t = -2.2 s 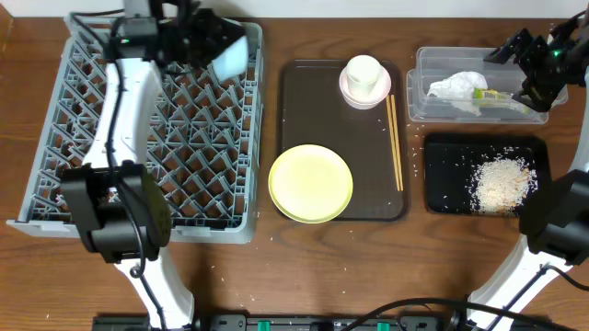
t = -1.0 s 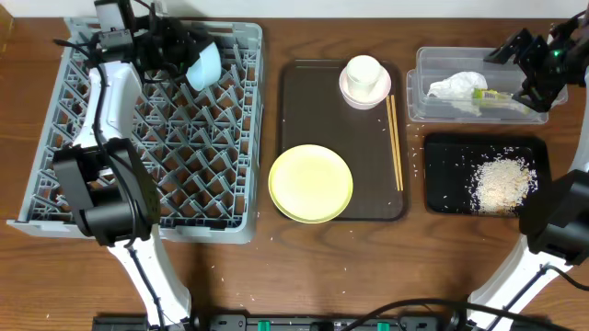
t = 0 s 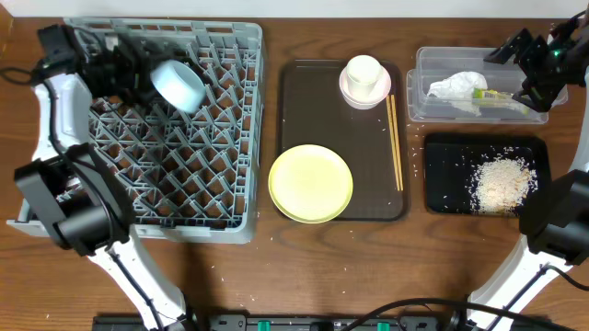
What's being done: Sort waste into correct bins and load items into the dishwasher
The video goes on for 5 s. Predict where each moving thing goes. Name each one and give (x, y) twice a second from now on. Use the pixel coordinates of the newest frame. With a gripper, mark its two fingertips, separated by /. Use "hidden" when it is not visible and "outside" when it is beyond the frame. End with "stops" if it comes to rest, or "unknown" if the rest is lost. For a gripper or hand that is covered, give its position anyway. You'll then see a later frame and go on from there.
light blue bowl: (178, 86) (185, 93) (185, 93) (185, 93) (183, 95) (176, 99) stops
left gripper: (158, 57)/(152, 94) (99, 90)/(92, 123) (195, 51)/(187, 83) (211, 55)/(207, 85) (207, 54)/(204, 84) (183, 52)/(179, 78) (182, 59)/(180, 82) (171, 73)/(172, 91) (169, 65)/(169, 86) (178, 70)/(178, 89) (164, 78)/(166, 94)

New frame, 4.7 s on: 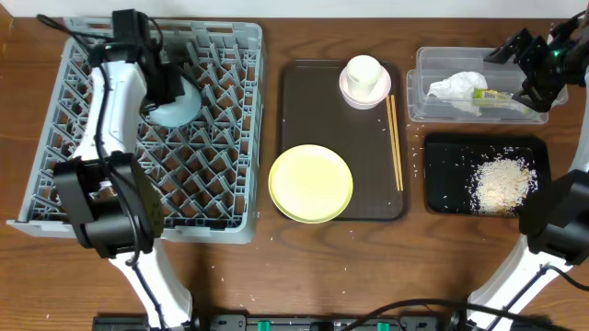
left gripper: (179, 78)/(181, 95) (154, 77)/(156, 94) (165, 36)/(171, 62) (214, 39)/(208, 50) (238, 46)/(235, 63) (212, 53)/(217, 85) (211, 63)/(215, 94) (211, 66)/(215, 98) (211, 70)/(215, 102) stops
right gripper: (484, 60)/(512, 97) (484, 60)/(512, 97) (483, 58)/(509, 97) (480, 55)/(502, 96) (455, 53)/(480, 90) (409, 59)/(440, 81) (357, 39)/(357, 70) (356, 52)/(351, 79) (354, 65)/(346, 88) (350, 62)/(341, 84) (331, 65)/(318, 87)

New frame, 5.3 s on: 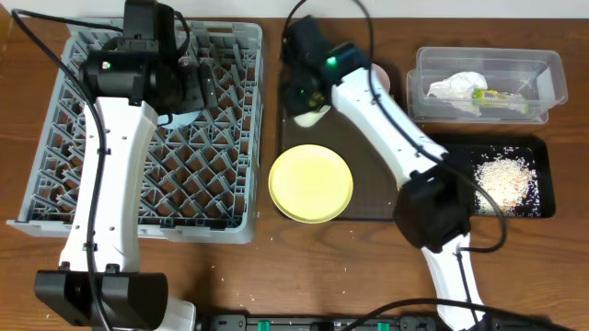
white paper cup: (311, 107) (302, 110) (302, 114) (298, 119) (295, 121) (295, 121) (296, 121) (297, 121) (297, 121) hidden hidden
left gripper: (211, 72)/(215, 105) (211, 72)/(215, 105) (212, 72)/(216, 105) (215, 74)/(219, 106) (237, 75)/(239, 106) (281, 91)/(288, 113) (311, 127)/(334, 132) (308, 131)/(330, 136) (305, 129)/(326, 134) (301, 119)/(323, 123) (298, 108)/(319, 113)
right gripper: (311, 96)/(288, 112) (303, 110)/(280, 123) (302, 110)/(279, 124) (297, 103)/(276, 115) (335, 63)/(320, 81) (404, 12)/(397, 41) (422, 18)/(415, 49) stops

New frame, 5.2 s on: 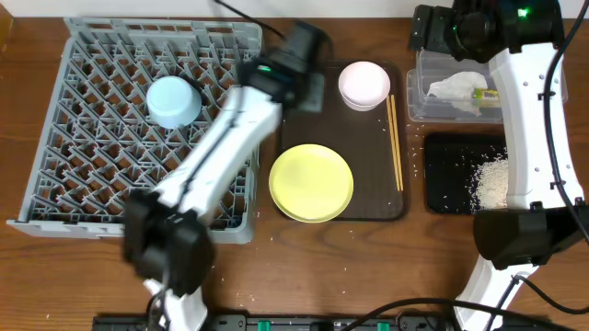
white paper cup: hidden hidden (184, 109) (168, 117) (148, 139) (125, 169) (140, 173) stops
grey dish rack: (147, 130) (147, 130) (147, 130) (147, 130) (147, 134) (145, 142) stops
left gripper: (296, 104)/(318, 109) (241, 91)/(245, 103) (191, 88)/(177, 110) (169, 99)/(161, 120) (142, 120)/(136, 142) (110, 147)/(106, 171) (81, 147)/(64, 180) (86, 132)/(83, 156) (151, 122)/(143, 143) (148, 128)/(138, 150) (143, 146)/(128, 163)

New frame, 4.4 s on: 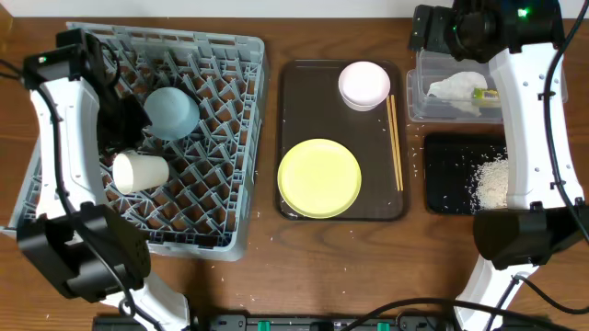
white paper cup: (140, 173) (139, 173) (136, 170) (137, 169) (137, 169) (135, 170) (125, 180) (115, 193) (115, 192) hidden (115, 192)
left gripper: (149, 123)/(140, 147) (144, 145)/(130, 161) (131, 146)/(115, 168) (106, 144)/(94, 172) (107, 143)/(96, 169) (128, 146)/(118, 167) (138, 159)/(124, 180) (137, 152)/(117, 177) (175, 128)/(159, 156) (241, 111)/(241, 135) (256, 118)/(258, 140)

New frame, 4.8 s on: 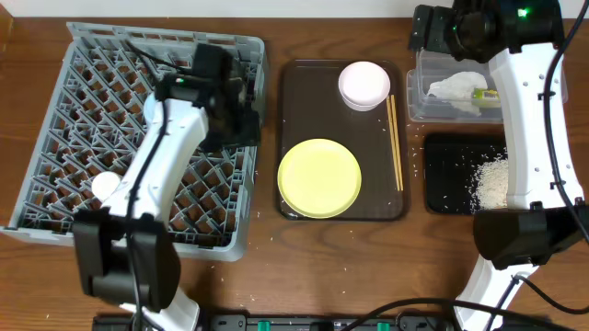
left gripper: (257, 118)/(257, 143) (256, 119)/(259, 136) (255, 120)/(262, 129) (254, 121)/(264, 123) (254, 120)/(265, 122) (254, 118)/(265, 120) (239, 111)/(248, 117) (215, 99)/(221, 113) (194, 94)/(198, 114) (189, 108)/(196, 128) (184, 113)/(190, 133)
right gripper: (418, 18)/(410, 49) (418, 18)/(410, 49) (418, 18)/(410, 49) (418, 18)/(410, 49) (418, 18)/(410, 49) (418, 18)/(410, 49) (408, 21)/(401, 50) (392, 25)/(384, 53) (371, 38)/(360, 62) (338, 82)/(319, 94) (345, 97)/(324, 107)

